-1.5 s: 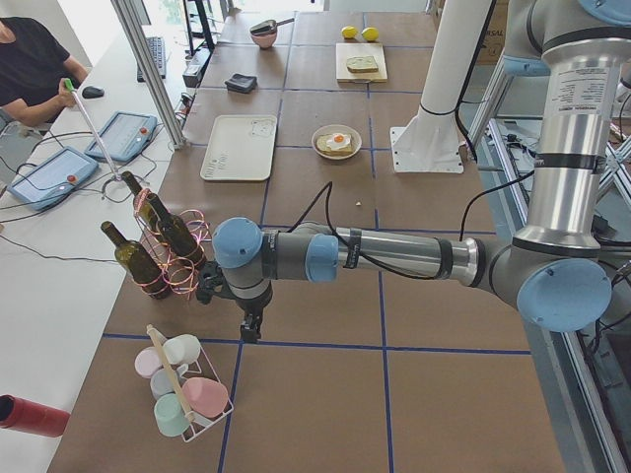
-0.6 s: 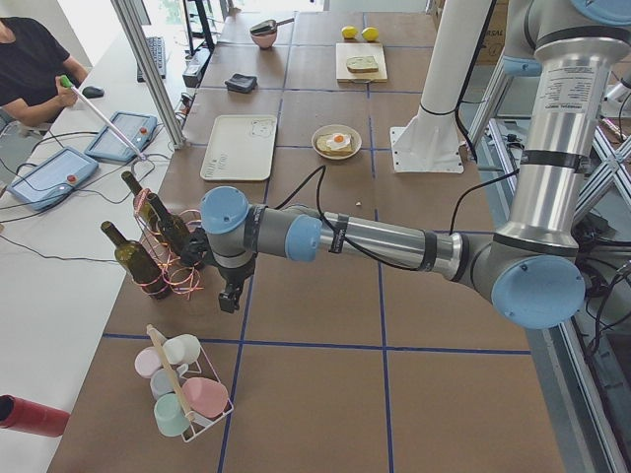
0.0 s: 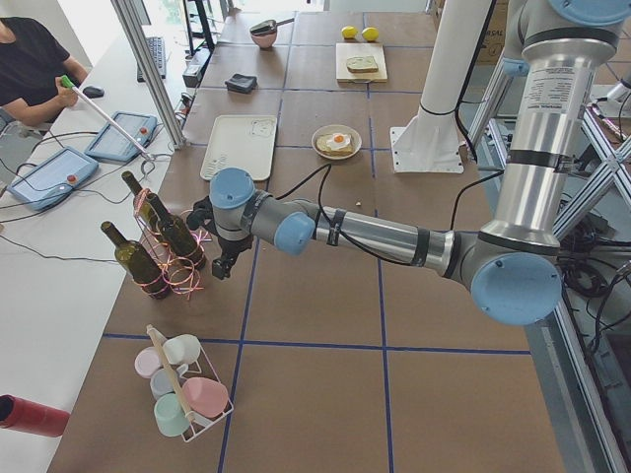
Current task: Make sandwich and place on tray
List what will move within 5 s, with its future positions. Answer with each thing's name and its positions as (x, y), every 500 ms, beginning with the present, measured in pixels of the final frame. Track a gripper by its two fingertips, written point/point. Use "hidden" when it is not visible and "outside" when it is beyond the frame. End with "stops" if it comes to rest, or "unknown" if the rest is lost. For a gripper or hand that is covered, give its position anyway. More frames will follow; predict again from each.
robot's left gripper: (228, 265)/(247, 240) (242, 219)/(255, 194) (266, 181)/(273, 158) (286, 160)/(289, 137) (294, 156)/(295, 133) stops
robot's right gripper: (312, 6)/(312, 1) (318, 13)/(317, 9) (326, 25)/(327, 19) (334, 40)/(335, 34) (345, 56)/(346, 50) (359, 55)/(359, 49) (365, 59)/(364, 53) (365, 61)/(364, 56) (366, 62)/(365, 58) stops

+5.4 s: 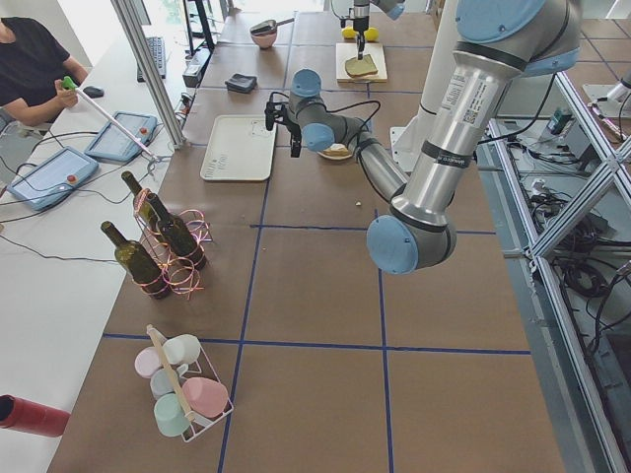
plain bread slice: (361, 66) (347, 72) (332, 77) hidden hidden hidden hidden hidden hidden hidden hidden
robot's left gripper: (294, 156)/(295, 133) (293, 156)/(295, 133) (293, 157)/(294, 134) (293, 156)/(294, 133) (293, 156)/(294, 133) (293, 156)/(294, 134) (293, 156)/(294, 134) (293, 156)/(294, 134) (303, 160)/(303, 140) (321, 165)/(321, 150) (329, 166)/(329, 156)
robot's right gripper: (363, 61)/(362, 61) (356, 58)/(356, 57) (340, 63)/(340, 63) (325, 82)/(325, 82) (332, 113)/(332, 112) (336, 123)/(336, 122) (339, 126)/(339, 125) (334, 119)/(337, 115) (322, 94)/(325, 85) (313, 75)/(315, 64) (310, 70)/(312, 60)

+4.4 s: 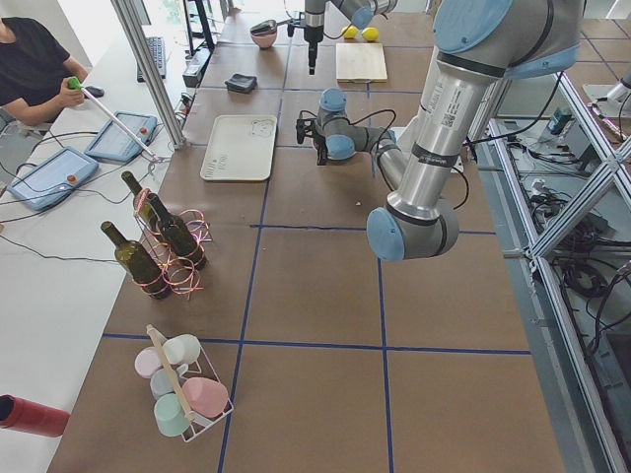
plain bread slice: hidden hidden hidden (334, 138) (334, 138) (334, 138) (331, 134) (306, 130) (279, 126) (253, 124) (233, 128)
round white plate: (336, 142) (336, 142) (336, 142) (336, 142) (336, 142) (336, 142) (333, 137) (309, 133) (283, 129) (257, 126) (237, 130)
bread slice with fried egg: hidden hidden hidden (335, 143) (335, 143) (335, 143) (333, 139) (308, 135) (281, 131) (255, 128) (235, 133)
robot's left gripper: (318, 164)/(318, 148) (328, 166)/(328, 155) (333, 165)/(332, 155) (334, 164)/(334, 156) (335, 163)/(335, 157) (337, 162)/(337, 157) (336, 154)/(336, 153) (329, 145)/(329, 144) (301, 143)/(301, 142) (270, 141)/(270, 140) (253, 143)/(252, 142)
robot's right gripper: (315, 77)/(316, 66) (311, 70)/(312, 60) (310, 70)/(311, 59) (310, 69)/(311, 59) (310, 69)/(311, 59) (309, 69)/(311, 59) (309, 68)/(311, 59) (309, 67)/(310, 57) (307, 63)/(309, 53) (305, 47)/(305, 38) (303, 40)/(302, 31)

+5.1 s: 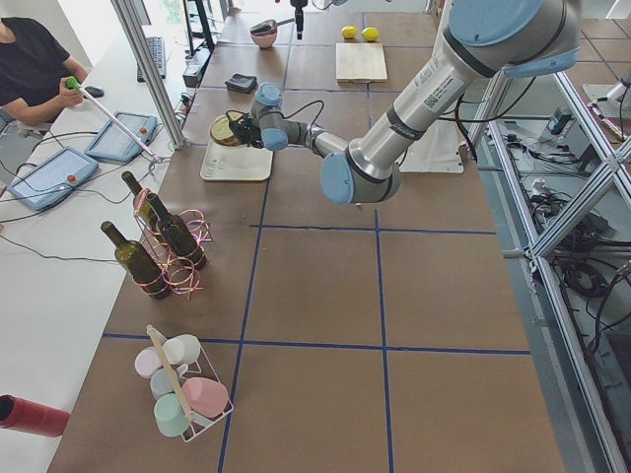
robot's left gripper: (251, 145)/(251, 144) (250, 151)/(249, 151) (255, 155)/(251, 149) (260, 160)/(250, 141) (257, 163)/(253, 142) (238, 174)/(243, 155) (215, 201)/(229, 182) (206, 210)/(223, 189) (213, 254)/(228, 230) (224, 301)/(236, 272) (248, 332)/(258, 298)
robot's right gripper: (303, 40)/(302, 31) (302, 40)/(302, 31) (302, 40)/(301, 31) (301, 39)/(300, 29) (301, 36)/(300, 26) (297, 26)/(296, 15) (296, 14)/(293, 4) (298, 11)/(296, 2) (302, 11)/(301, 3) (306, 9)/(305, 2) (307, 9)/(308, 2)

